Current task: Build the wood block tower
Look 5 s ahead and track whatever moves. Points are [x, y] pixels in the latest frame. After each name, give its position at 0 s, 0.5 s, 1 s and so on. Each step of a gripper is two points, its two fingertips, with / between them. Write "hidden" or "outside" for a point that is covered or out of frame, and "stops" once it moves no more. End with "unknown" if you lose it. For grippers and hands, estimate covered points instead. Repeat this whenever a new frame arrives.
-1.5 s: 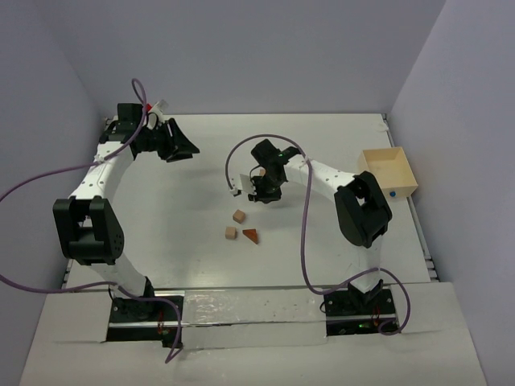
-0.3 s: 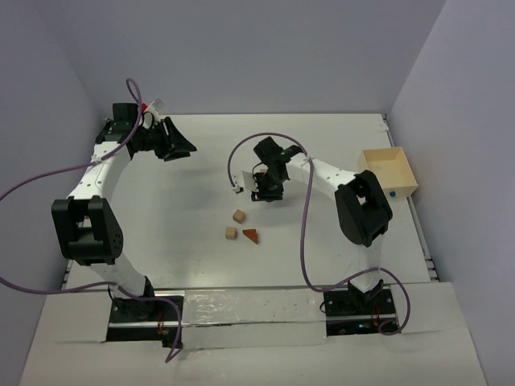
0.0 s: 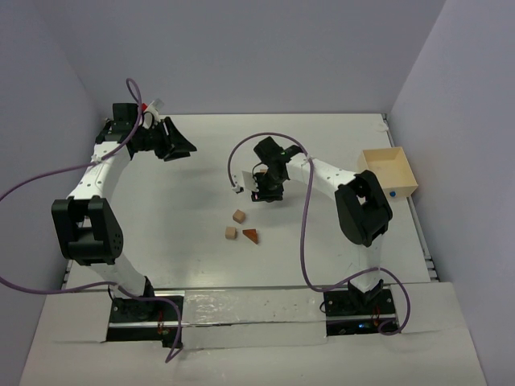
robot's left gripper: [190, 153]/[196, 148] [190, 153]/[196, 148] [190, 153]/[196, 148] [190, 153]/[196, 148] [193, 152]/[194, 151] [222, 167]/[222, 167] [242, 173]/[242, 173] [244, 179]/[250, 178] [246, 183]/[253, 182] stops
robot's right gripper: [269, 201]/[266, 191] [268, 201]/[265, 189] [269, 201]/[266, 189] [269, 202]/[266, 187] [270, 205]/[268, 194] [274, 203]/[276, 196] [281, 180]/[289, 178] [279, 168]/[289, 168] [281, 169]/[292, 170] stops

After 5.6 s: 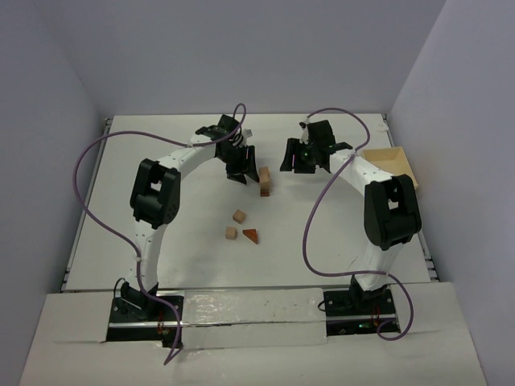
robot's left gripper: [247, 183]/[258, 181] [247, 183]/[259, 180] [244, 187]/[254, 185] [234, 177]/[243, 175] [233, 175]/[243, 172] [233, 175]/[243, 172] [233, 174]/[243, 172] [233, 173]/[243, 170] [233, 173]/[243, 170] [232, 172]/[239, 170] [236, 171]/[237, 171]
robot's right gripper: [281, 169]/[294, 170] [281, 170]/[295, 172] [282, 170]/[295, 172] [281, 165]/[290, 166] [273, 169]/[284, 170] [269, 169]/[283, 171] [269, 171]/[283, 172] [270, 171]/[284, 172] [269, 173]/[285, 174] [281, 165]/[296, 167] [298, 158]/[313, 160]

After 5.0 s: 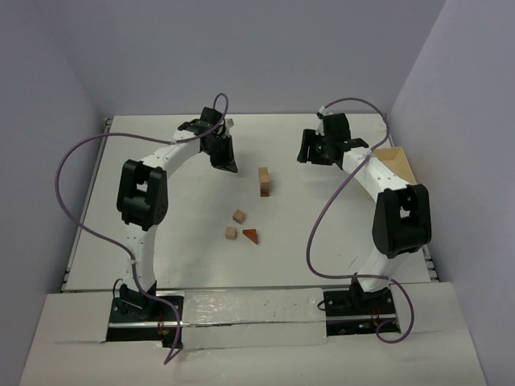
robot's left gripper: [236, 171]/[237, 171] [242, 182]/[247, 181] [248, 181]/[255, 180] [248, 181]/[255, 180] [246, 179]/[255, 179] [245, 179]/[255, 178] [243, 180]/[244, 180] [234, 170]/[234, 170] [243, 170]/[245, 170] [243, 174]/[253, 173] [245, 176]/[255, 176]
robot's right gripper: [298, 158]/[313, 160] [296, 165]/[311, 167] [296, 166]/[311, 168] [295, 166]/[311, 168] [295, 166]/[311, 168] [295, 166]/[311, 168] stops

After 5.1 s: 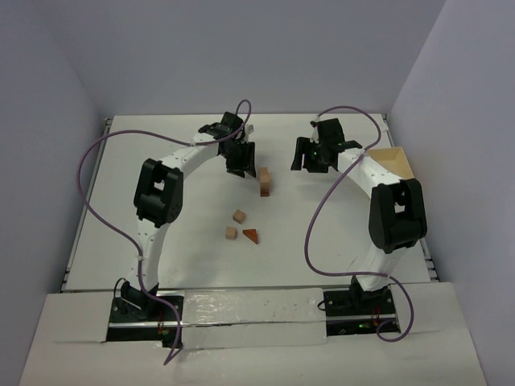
robot's left gripper: [245, 176]/[255, 176] [245, 177]/[256, 176] [245, 177]/[258, 177] [244, 177]/[259, 176] [244, 177]/[252, 177] [222, 157]/[224, 157] [207, 191]/[226, 195] [165, 175]/[181, 170] [154, 177]/[173, 166] [153, 181]/[170, 169] [154, 181]/[170, 169]
robot's right gripper: [291, 168]/[308, 170] [291, 168]/[308, 170] [291, 168]/[308, 170] [291, 168]/[308, 170] [292, 168]/[308, 170] [297, 166]/[314, 164] [274, 207]/[289, 184] [241, 216]/[249, 199] [232, 221]/[247, 201] [232, 223]/[245, 206] [237, 220]/[243, 213]

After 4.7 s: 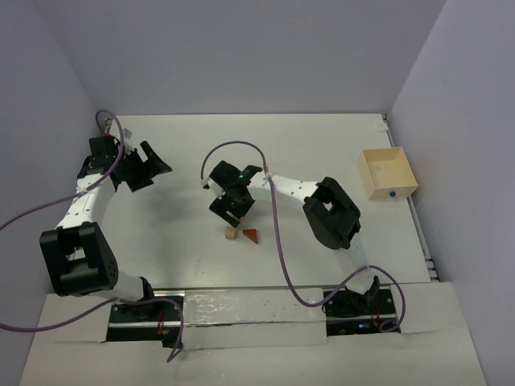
light wooden cube: [239, 216] [239, 216] hidden [273, 153] [269, 155] [265, 157] [263, 163] [263, 164] stops
robot's right gripper: [234, 225]/[245, 209] [238, 219]/[242, 213] [241, 186]/[249, 182] [269, 150]/[278, 149] [263, 154]/[272, 153] [261, 158]/[269, 158] [259, 163]/[268, 162] [260, 165]/[268, 164] stops

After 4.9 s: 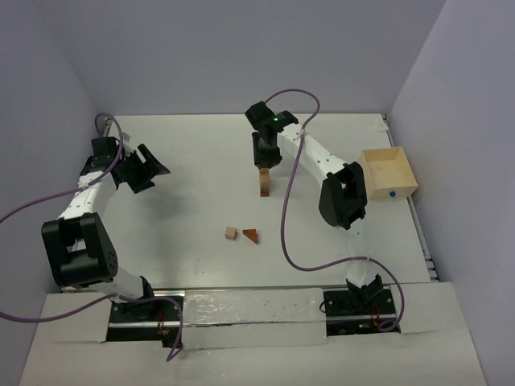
robot's left gripper: [155, 183]/[169, 171] [155, 183]/[169, 171] [155, 183]/[169, 171] [155, 184]/[169, 171] [149, 178]/[161, 166] stops
robot's right gripper: [261, 167]/[269, 167] [261, 167]/[270, 166] [259, 167]/[272, 166] [248, 161]/[274, 158] [245, 200]/[258, 181] [227, 219]/[235, 200] [224, 233]/[230, 215] [227, 238]/[233, 221] [230, 236]/[233, 225] [233, 240]/[236, 231] [229, 215]/[235, 207]

